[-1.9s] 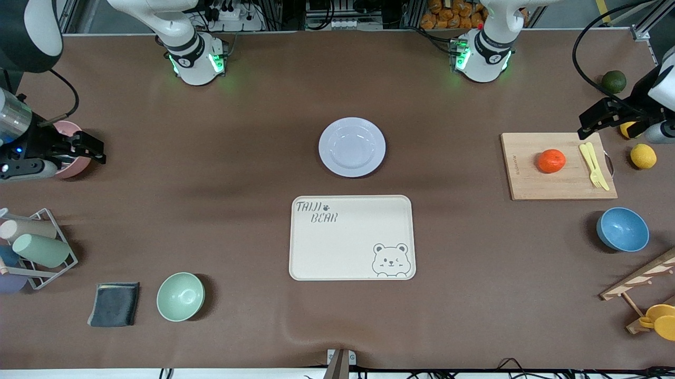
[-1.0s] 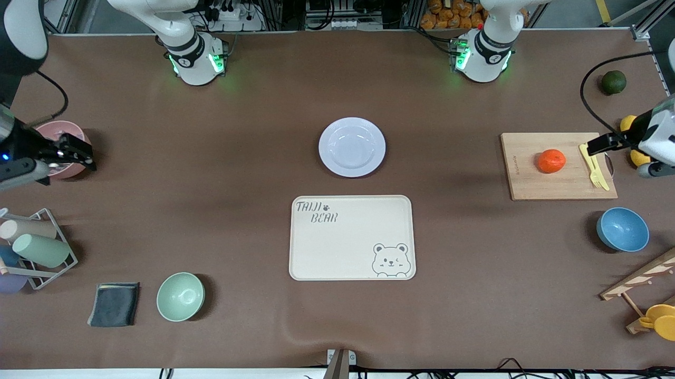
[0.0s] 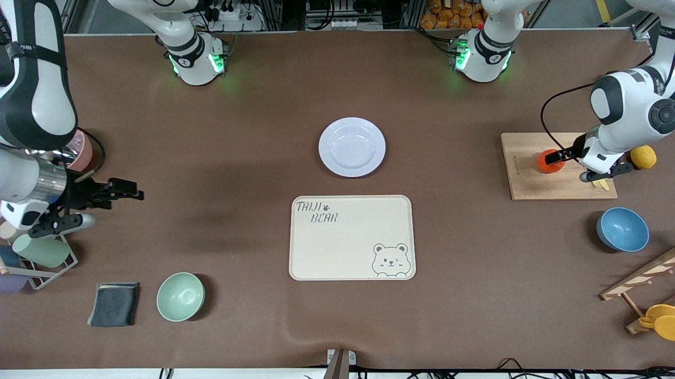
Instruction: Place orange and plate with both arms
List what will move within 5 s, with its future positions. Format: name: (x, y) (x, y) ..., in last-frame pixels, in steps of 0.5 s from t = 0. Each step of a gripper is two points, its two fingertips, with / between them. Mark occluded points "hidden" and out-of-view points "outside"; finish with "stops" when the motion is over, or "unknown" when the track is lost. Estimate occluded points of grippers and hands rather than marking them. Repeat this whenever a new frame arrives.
orange fruit: (551, 161) (551, 161) (527, 162) (501, 162) (428, 145) (378, 133) hidden hidden (352, 142) stops
robot's left gripper: (548, 162)/(575, 155) (544, 165)/(570, 159) (548, 166)/(566, 162) (494, 171)/(514, 167) (416, 158)/(436, 150) (363, 144)/(380, 135) (347, 147)/(362, 137) (345, 159)/(366, 145) (360, 184)/(383, 166) (432, 214)/(459, 193) (532, 202)/(565, 183)
robot's right gripper: (109, 206)/(140, 197) (148, 199)/(170, 195) (181, 190)/(196, 191) (203, 182)/(212, 187) (217, 176)/(224, 182) (235, 175)/(242, 176) (254, 169)/(261, 168) (267, 166)/(274, 164) (281, 166)/(291, 163) (301, 165)/(311, 160) (313, 159)/(323, 154)

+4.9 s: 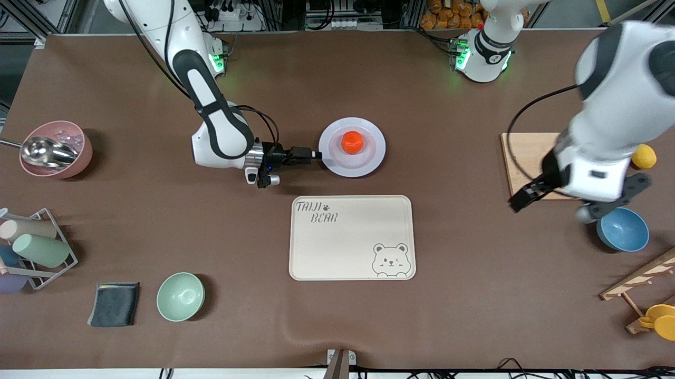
orange fruit: (352, 142) (352, 142) (352, 142) (358, 140) (365, 145) (373, 152) (372, 165) (363, 182) (358, 197) (354, 212) (352, 223)
pale lavender plate: (352, 146) (352, 146) (352, 146) (357, 145) (361, 148) (364, 150) (361, 161) (352, 178) (347, 193) (343, 207) (342, 218)
robot's left gripper: (516, 208)/(547, 188) (554, 178)/(591, 161) (568, 175)/(607, 159) (588, 168)/(630, 158) (582, 161)/(625, 155) (572, 161)/(614, 156) (568, 164)/(610, 159) (567, 166)/(609, 161) (565, 168)/(607, 163) stops
robot's right gripper: (311, 160)/(322, 155) (321, 155)/(331, 149) (320, 156)/(330, 150) (328, 152)/(335, 148) (337, 147)/(339, 146) (342, 150)/(342, 149) (337, 158)/(338, 157) (326, 173)/(326, 172) (313, 195)/(314, 195) (310, 203)/(311, 203) (319, 212)/(319, 212)

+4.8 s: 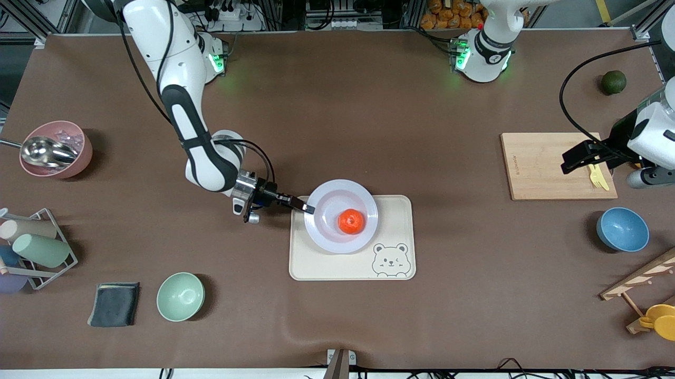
orange fruit: (351, 221) (354, 226) (357, 231) stops
pale lavender plate: (341, 216) (344, 221) (347, 226) stops
robot's left gripper: (565, 171)/(606, 165) (564, 172)/(605, 166) (564, 172)/(605, 167) (563, 173)/(604, 168) (563, 173)/(604, 168) (563, 170)/(604, 166) (561, 166)/(603, 161) (563, 159)/(606, 155) (567, 159)/(609, 155) (576, 160)/(618, 154) (578, 160)/(621, 155)
robot's right gripper: (314, 211)/(315, 211) (321, 214)/(321, 214) (323, 222)/(324, 222) (312, 219)/(322, 221) (294, 216)/(310, 221) (235, 217)/(252, 221) (181, 216)/(199, 221) (107, 209)/(128, 211) (61, 192)/(91, 188) (30, 162)/(66, 156) (23, 159)/(63, 153)

